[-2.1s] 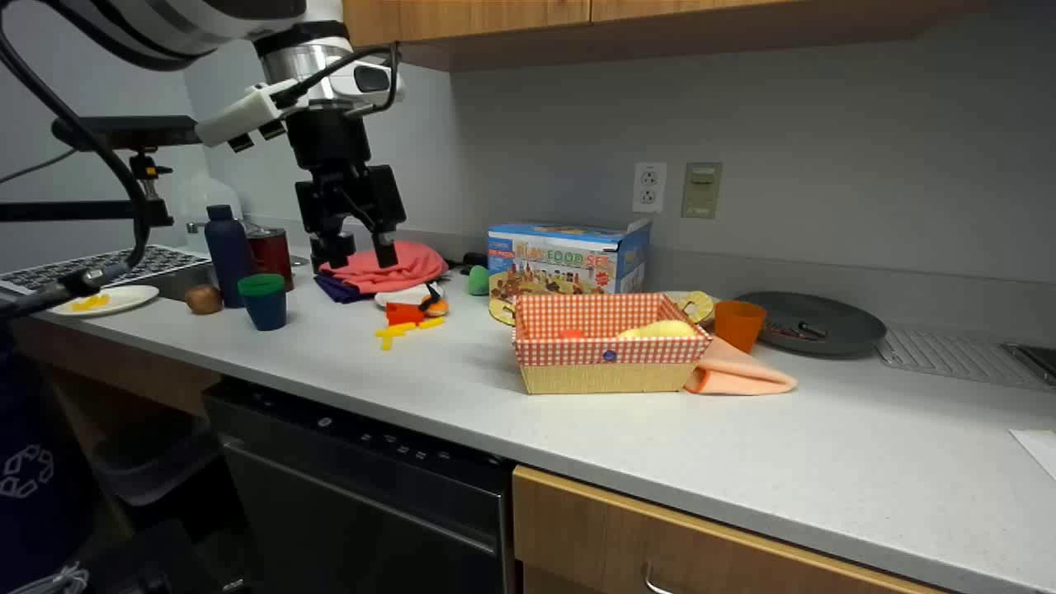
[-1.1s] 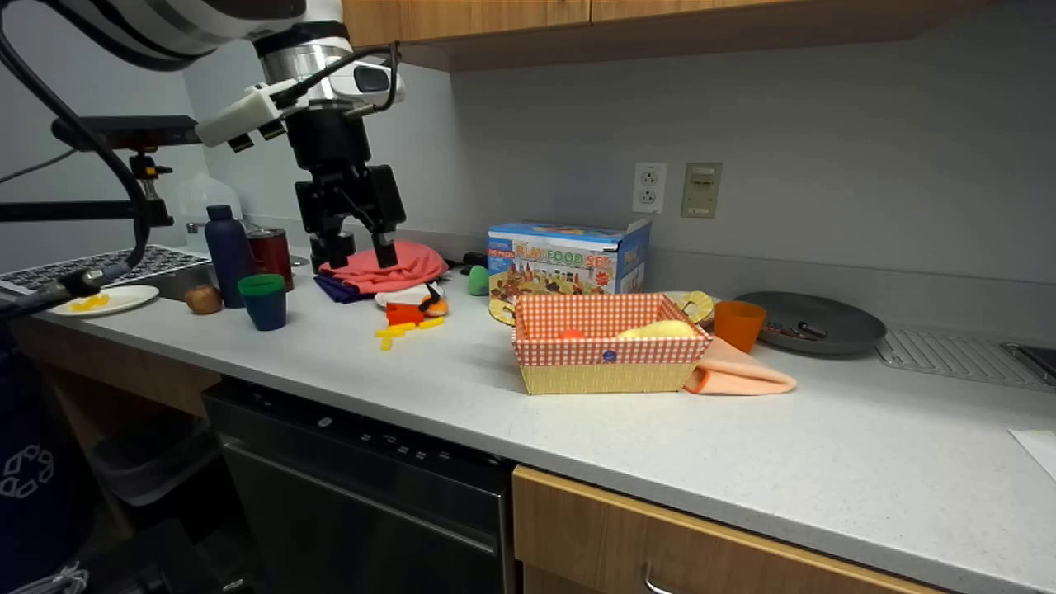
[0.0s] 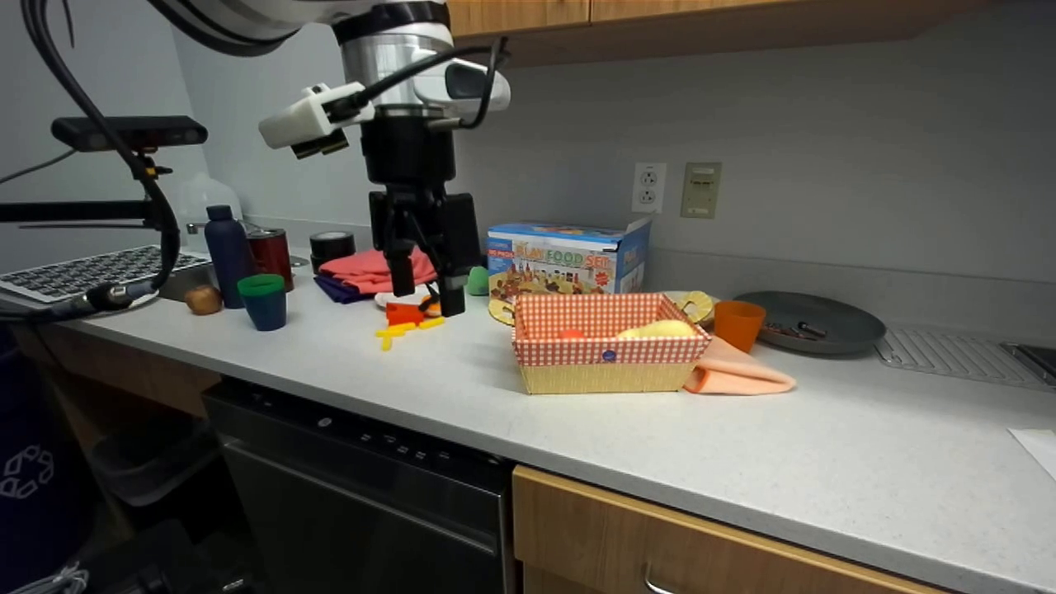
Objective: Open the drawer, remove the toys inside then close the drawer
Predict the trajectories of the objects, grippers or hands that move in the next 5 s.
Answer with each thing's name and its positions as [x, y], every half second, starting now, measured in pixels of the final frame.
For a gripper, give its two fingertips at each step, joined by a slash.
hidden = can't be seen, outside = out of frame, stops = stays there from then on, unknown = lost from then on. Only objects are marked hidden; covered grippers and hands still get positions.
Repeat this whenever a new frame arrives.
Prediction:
gripper: [456, 313]/[410, 296] [481, 351]/[441, 321] [583, 510]/[557, 436] [602, 539]/[585, 459] outside/[611, 513] outside outside/[651, 592] outside outside outside outside/[686, 582]

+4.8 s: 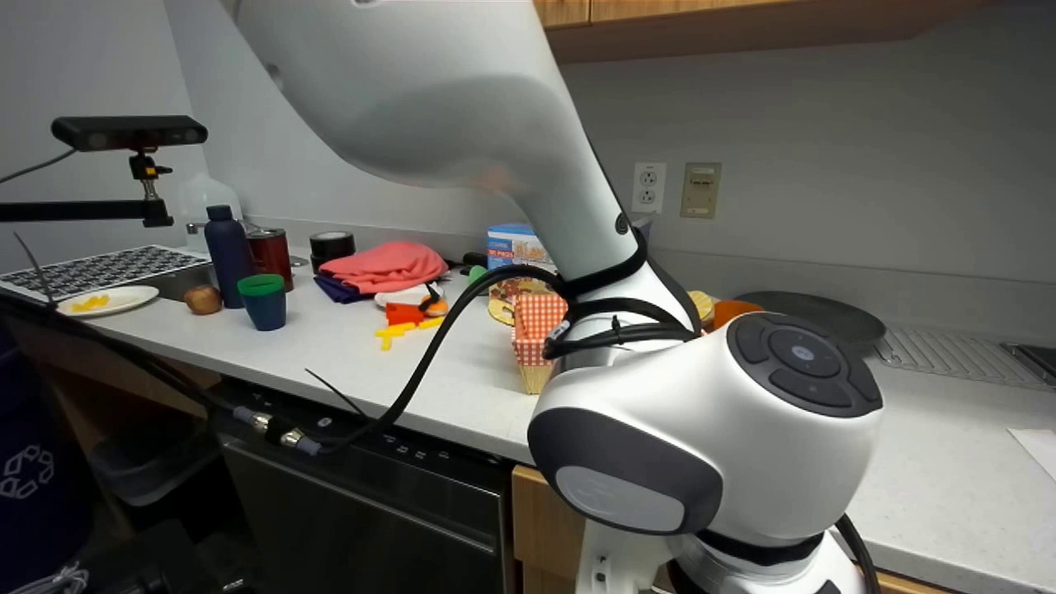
gripper: outside/[690, 585] outside outside outside outside outside outside outside outside outside outside/[629, 550]

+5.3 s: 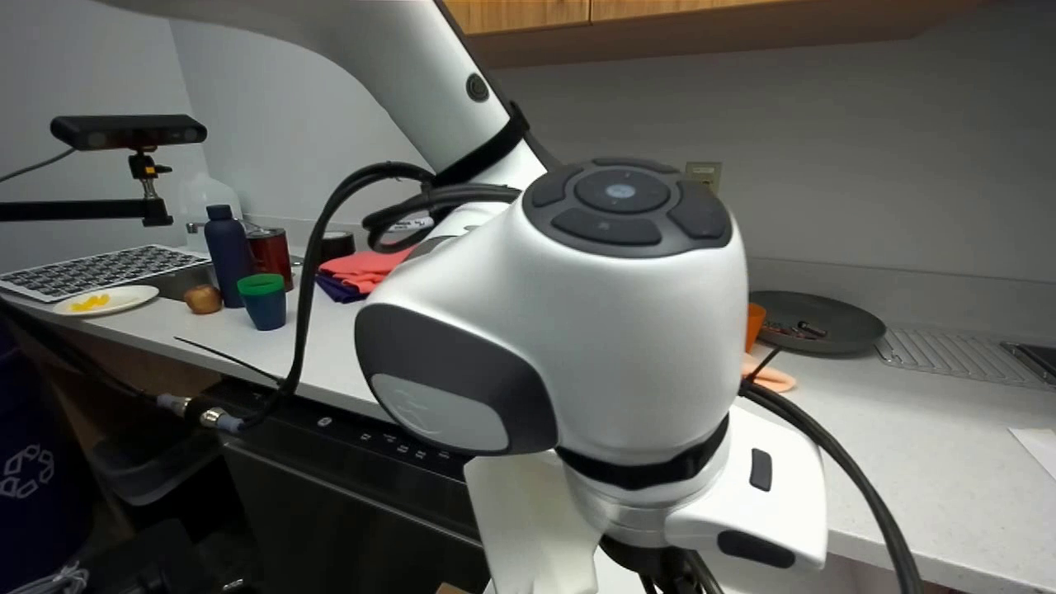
gripper: outside/[622, 538] outside/[683, 564] outside/[686, 586] outside outside outside outside outside outside outside outside

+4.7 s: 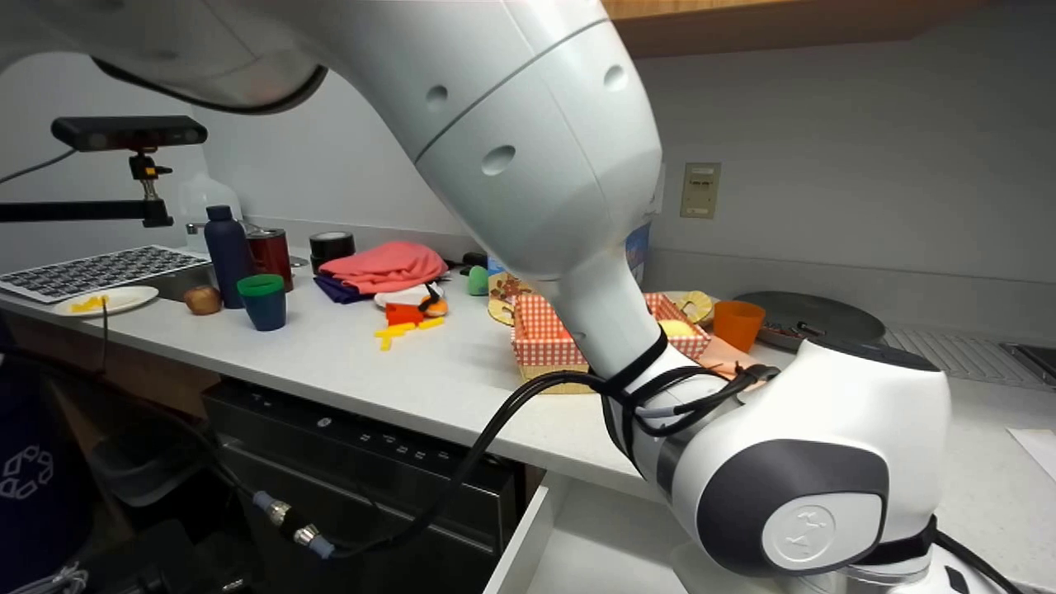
green striped plush watermelon slice: hidden hidden [781, 540] [709, 431] [675, 364] [626, 301] [579, 264] [591, 282] [606, 312] [615, 332] [615, 332]
gripper: outside outside [742, 518]/[733, 513] [678, 432]/[670, 430] [674, 410]/[667, 409] [592, 288]/[586, 289] [564, 269]/[559, 270] [585, 269]/[565, 275] [610, 236]/[557, 255] [626, 241]/[565, 259] [648, 297]/[581, 305]

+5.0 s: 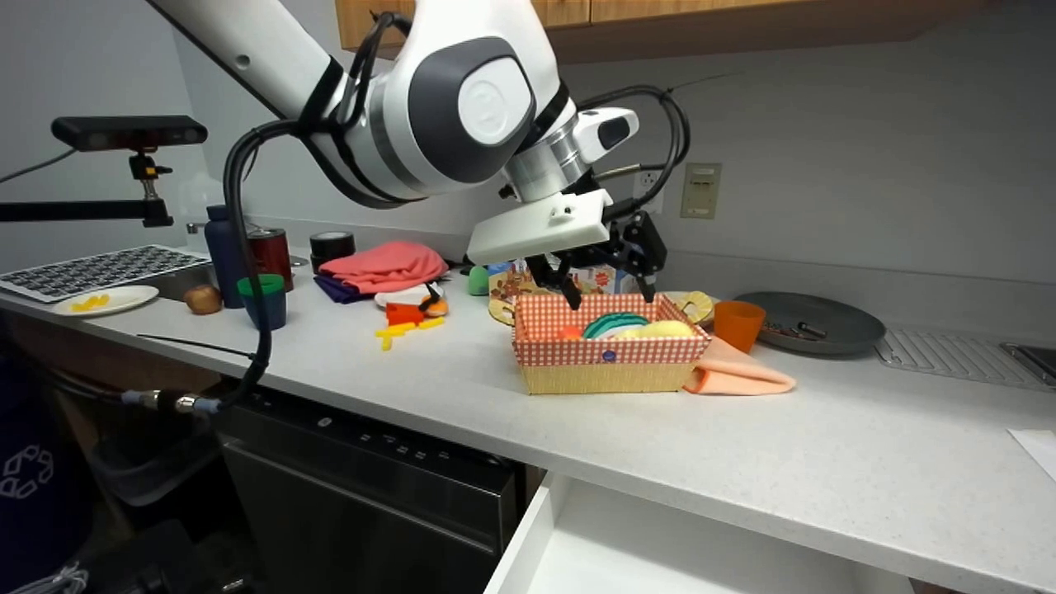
gripper: [648, 297]/[581, 305] [650, 303]/[581, 311] [696, 450]/[610, 431] outside/[576, 565] outside/[580, 558] outside/[593, 563] outside/[591, 580] outside outside outside [671, 550]/[654, 538]

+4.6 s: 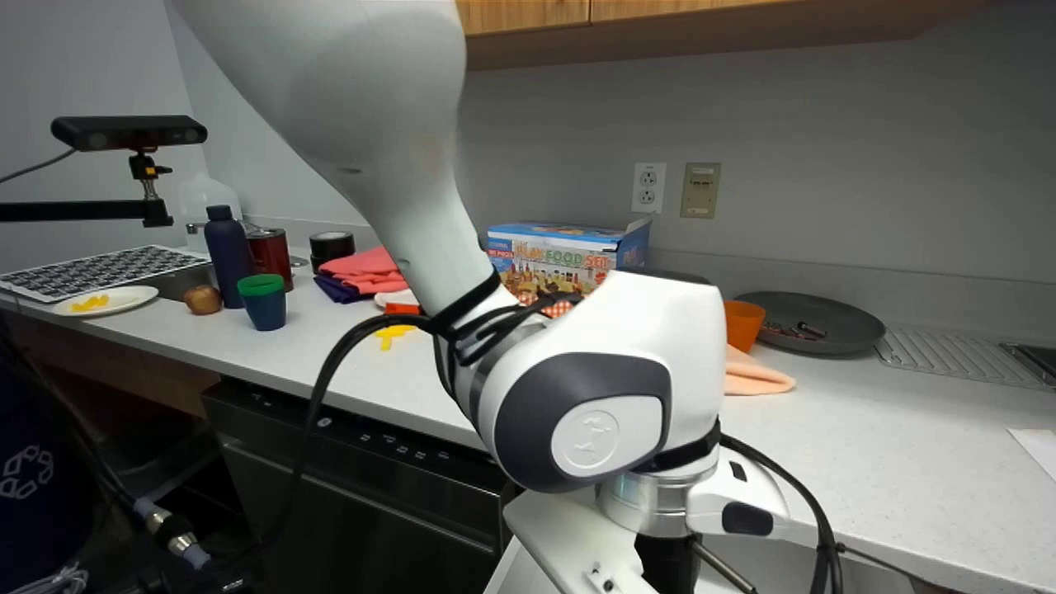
plush pineapple: hidden hidden hidden [534, 292] [529, 292] [543, 266] [569, 247] [593, 272] [596, 302] [597, 322] [597, 322]
gripper: outside [668, 506]/[651, 497] [602, 316]/[588, 315] [560, 270]/[547, 271] [556, 272]/[543, 273] [565, 236]/[553, 238] [592, 221]/[580, 224] [619, 248]/[607, 251] [622, 238]/[581, 248] [684, 194]/[618, 225] [674, 323]/[599, 338]

